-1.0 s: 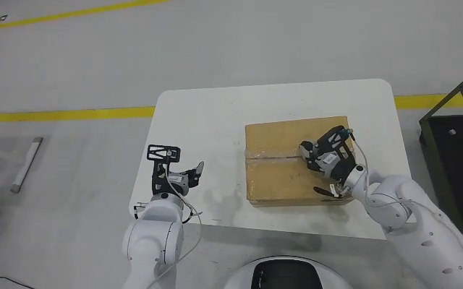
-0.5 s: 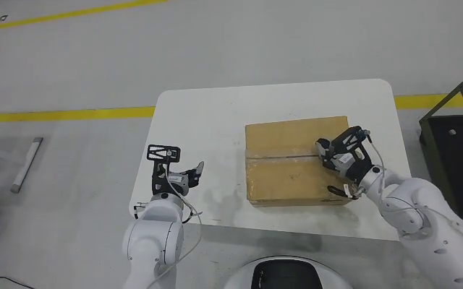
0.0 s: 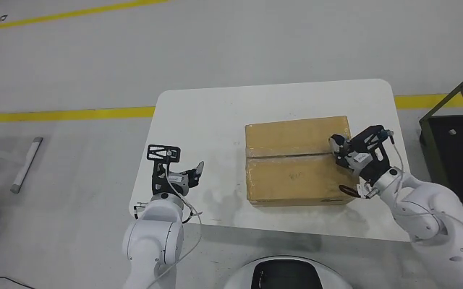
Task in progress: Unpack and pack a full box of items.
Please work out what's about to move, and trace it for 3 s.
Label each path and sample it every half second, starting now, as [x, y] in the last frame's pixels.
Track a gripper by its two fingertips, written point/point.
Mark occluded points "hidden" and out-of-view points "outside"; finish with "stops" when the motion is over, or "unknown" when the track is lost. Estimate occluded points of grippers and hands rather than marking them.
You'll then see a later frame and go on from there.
robot's left gripper: [156, 161]/[205, 165] [166, 156]/[216, 163] [182, 161]/[231, 171] [176, 162]/[225, 170] [171, 165]/[220, 171] [183, 162]/[232, 174] [183, 159]/[233, 172]
robot's right gripper: [328, 139]/[328, 139] [351, 130]/[352, 130] [351, 152]/[351, 152] [347, 133]/[347, 133] [310, 148]/[310, 147] [386, 126]/[386, 126] [397, 148]/[413, 143]

